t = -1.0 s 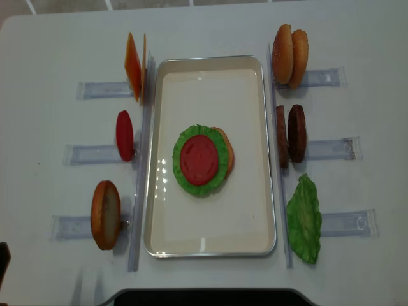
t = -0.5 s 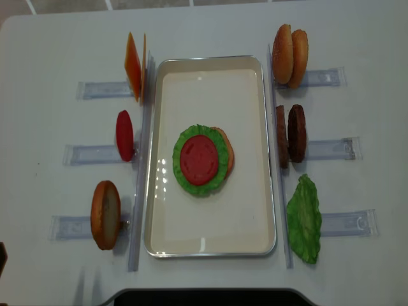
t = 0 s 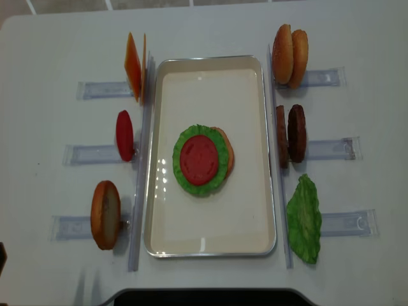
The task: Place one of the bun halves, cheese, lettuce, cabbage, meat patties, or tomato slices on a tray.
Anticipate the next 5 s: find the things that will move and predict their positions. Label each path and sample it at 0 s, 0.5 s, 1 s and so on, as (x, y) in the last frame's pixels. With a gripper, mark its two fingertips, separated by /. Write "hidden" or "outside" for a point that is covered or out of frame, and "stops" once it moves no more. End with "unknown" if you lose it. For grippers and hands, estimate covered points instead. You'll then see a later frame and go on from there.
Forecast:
brown meat patty: (281, 137) (281, 137) (281, 137) (281, 137) (281, 137) (281, 137) (259, 132) (236, 126) (215, 123) (204, 133) (193, 142)
black robot gripper: outside outside (403, 88)/(407, 86) (366, 100)/(376, 98) (318, 116)/(334, 114) (270, 133)/(292, 129) (249, 127)/(267, 125) (230, 121)/(242, 120) (211, 117)/(220, 117) (200, 126)/(207, 128) (189, 134)/(194, 139)

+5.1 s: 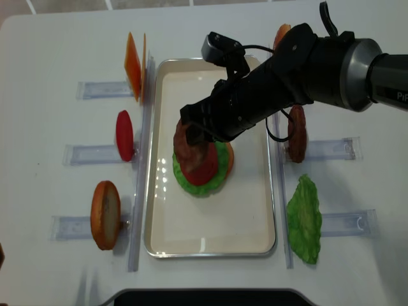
brown meat patty: (191, 145) (187, 149) (189, 154) (190, 160) stops
black robot gripper: (186, 136)/(191, 142) (181, 139)/(186, 145) (184, 145)/(189, 152) (182, 137)/(191, 153) (212, 129)/(225, 130) (270, 112)/(289, 103) (338, 95)/(355, 88) (392, 82)/(407, 76) outside outside outside

